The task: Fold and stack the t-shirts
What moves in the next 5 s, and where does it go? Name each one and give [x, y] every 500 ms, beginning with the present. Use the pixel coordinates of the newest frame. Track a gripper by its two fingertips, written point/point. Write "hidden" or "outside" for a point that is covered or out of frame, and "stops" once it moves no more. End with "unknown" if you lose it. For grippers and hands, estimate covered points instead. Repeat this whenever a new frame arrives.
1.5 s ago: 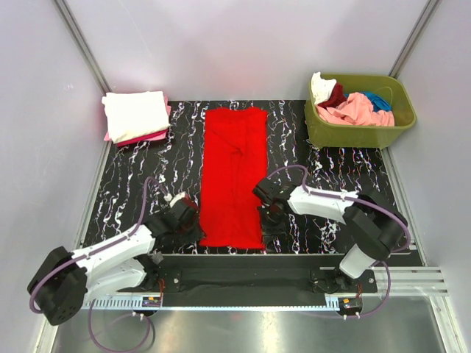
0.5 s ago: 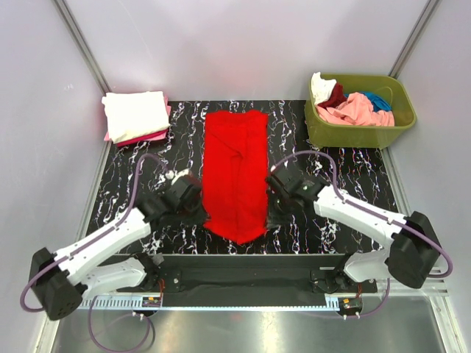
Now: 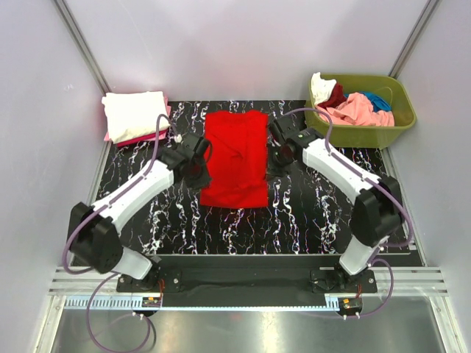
red t-shirt: [235, 160] [235, 158] [235, 157] [235, 156] [235, 156] [235, 156] [235, 156] [235, 156] [233, 157] [236, 174] [239, 180]
left gripper: [209, 182]/[205, 186] [209, 170]/[204, 174] [208, 158]/[204, 162] [204, 151]/[195, 156] [200, 163]/[186, 170] [203, 194]/[191, 201] [205, 195]/[191, 202] [205, 197]/[198, 201] [205, 198]/[200, 201] [208, 204]/[204, 207] [203, 191]/[200, 195]
right gripper: [266, 176]/[270, 179] [265, 165]/[270, 168] [265, 155]/[271, 158] [267, 152]/[277, 157] [267, 167]/[282, 174] [263, 192]/[275, 199] [263, 197]/[271, 200] [263, 198]/[269, 200] [264, 199]/[269, 201] [273, 198]/[278, 200] [276, 184]/[280, 187]

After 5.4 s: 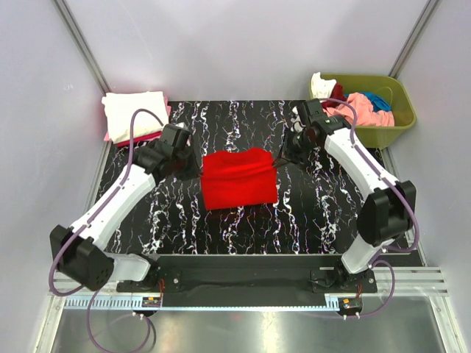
red t-shirt: [239, 179] [240, 173] [240, 170] [238, 171] [237, 171] [237, 172] [241, 175] [244, 177] [244, 179] [249, 179] [249, 179]
left gripper: [202, 172]/[199, 176] [204, 158]/[200, 161] [205, 151]/[201, 154] [204, 148]/[197, 152] [204, 135]/[188, 142] [223, 181]/[210, 186] [219, 191]/[206, 196] [221, 171]/[205, 176] [209, 175]/[194, 181] [208, 163]/[192, 170] [221, 164]/[206, 169]
right gripper: [273, 164]/[277, 167] [269, 148]/[273, 151] [266, 140]/[271, 144] [263, 137]/[271, 144] [272, 135]/[283, 143] [266, 177]/[277, 179] [272, 190]/[281, 192] [268, 160]/[280, 165] [266, 182]/[278, 184] [262, 175]/[277, 183] [240, 229]/[257, 235]

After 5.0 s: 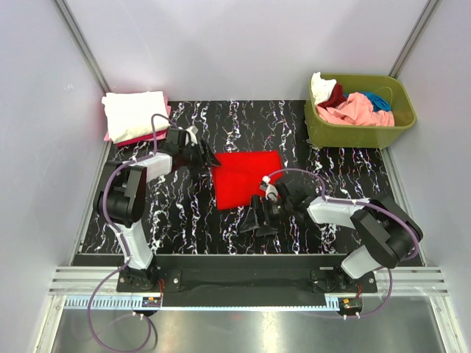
red t-shirt: [249, 179] [249, 179] [223, 158] [197, 136] [172, 115] [164, 100] [157, 92] [153, 90] [145, 98] [143, 113] [139, 114]
left gripper: [221, 164]/[206, 169] [222, 164]/[210, 167] [202, 140]/[193, 143] [183, 115]/[176, 118] [164, 94]/[159, 97] [153, 79]/[150, 82] [145, 71]/[142, 74] [138, 67]/[135, 71] [125, 76]/[122, 80] [124, 96]/[120, 100] [112, 96]/[108, 101]
right gripper: [241, 229]/[257, 235] [236, 221]/[252, 226] stops

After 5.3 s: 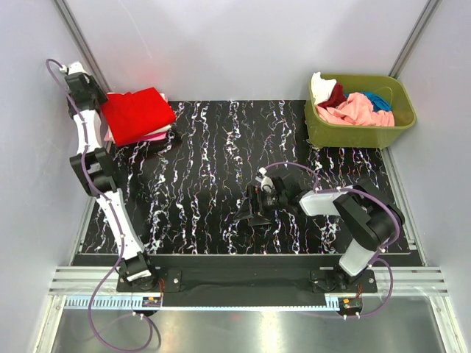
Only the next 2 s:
left gripper: [108, 98]/[104, 104] [112, 97]/[103, 107] [100, 104]/[93, 115] [129, 144]/[116, 152] [162, 178]/[152, 190]

